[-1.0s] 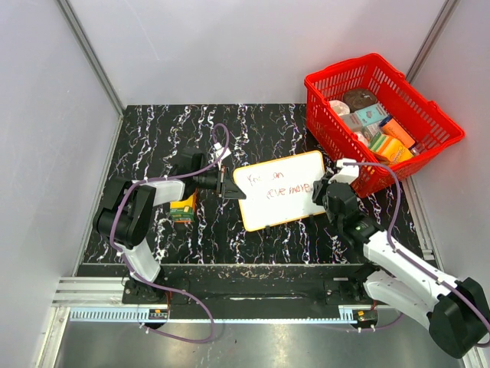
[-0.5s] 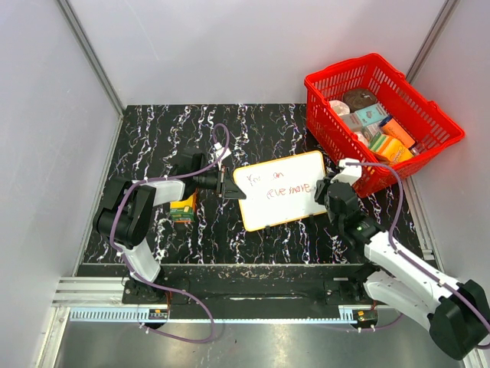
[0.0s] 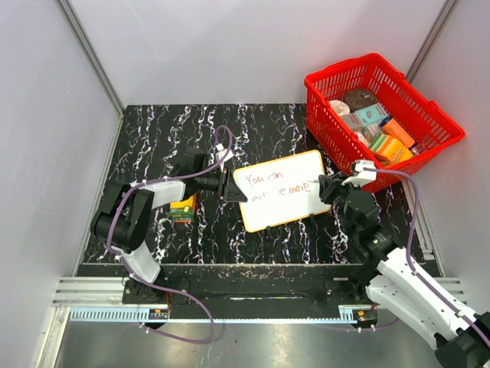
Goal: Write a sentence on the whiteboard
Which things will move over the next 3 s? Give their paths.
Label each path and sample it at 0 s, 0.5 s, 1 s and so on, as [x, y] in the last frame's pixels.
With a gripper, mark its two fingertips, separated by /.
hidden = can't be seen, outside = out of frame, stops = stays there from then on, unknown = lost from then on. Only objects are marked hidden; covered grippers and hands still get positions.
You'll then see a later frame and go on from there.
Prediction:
white marker with red cap: [328, 182] [317, 205] [306, 228] [300, 235] [295, 233] stops
robot's left gripper: [245, 197]/[247, 199] [233, 183]/[245, 193] [206, 169]/[227, 177] [194, 166]/[217, 172] [193, 166]/[217, 172] [191, 171]/[216, 172] [177, 180]/[203, 177]
robot's right gripper: [321, 175]/[325, 176] [320, 186]/[323, 186] [303, 221]/[305, 222] [297, 233]/[298, 237] [295, 232]/[305, 247] [299, 205]/[320, 213] [319, 172]/[347, 177]

